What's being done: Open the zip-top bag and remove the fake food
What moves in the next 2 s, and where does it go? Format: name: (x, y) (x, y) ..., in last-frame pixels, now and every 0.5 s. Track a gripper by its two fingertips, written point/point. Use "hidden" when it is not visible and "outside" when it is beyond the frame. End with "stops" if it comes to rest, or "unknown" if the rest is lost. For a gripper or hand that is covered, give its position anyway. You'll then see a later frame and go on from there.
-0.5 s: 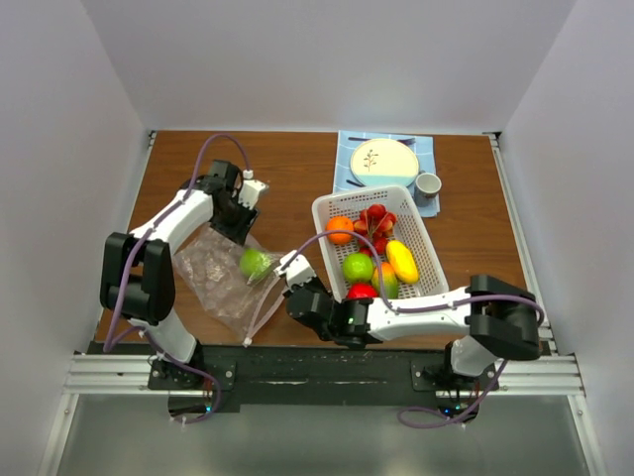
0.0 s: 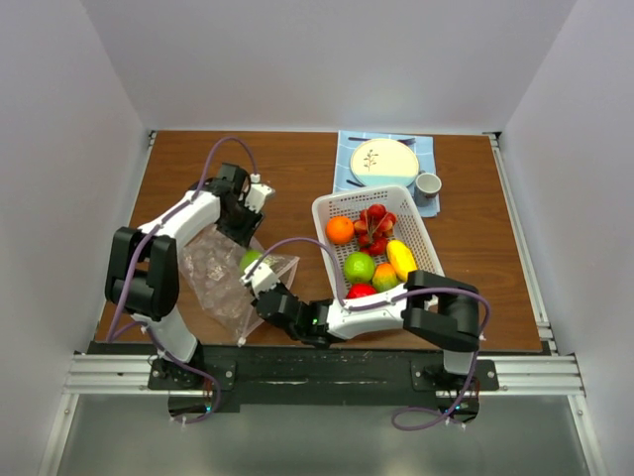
green fake fruit: (254, 264) hidden hidden (278, 272) (345, 232)
robot's left gripper: (237, 239)/(248, 246) (239, 250)/(249, 258) (243, 272)/(251, 280) (232, 273)/(241, 281) (221, 255)/(231, 262)
robot's right gripper: (265, 291)/(266, 290) (250, 298)/(275, 275) (247, 294)/(272, 272) (265, 290)/(286, 272) (322, 238)/(350, 228)

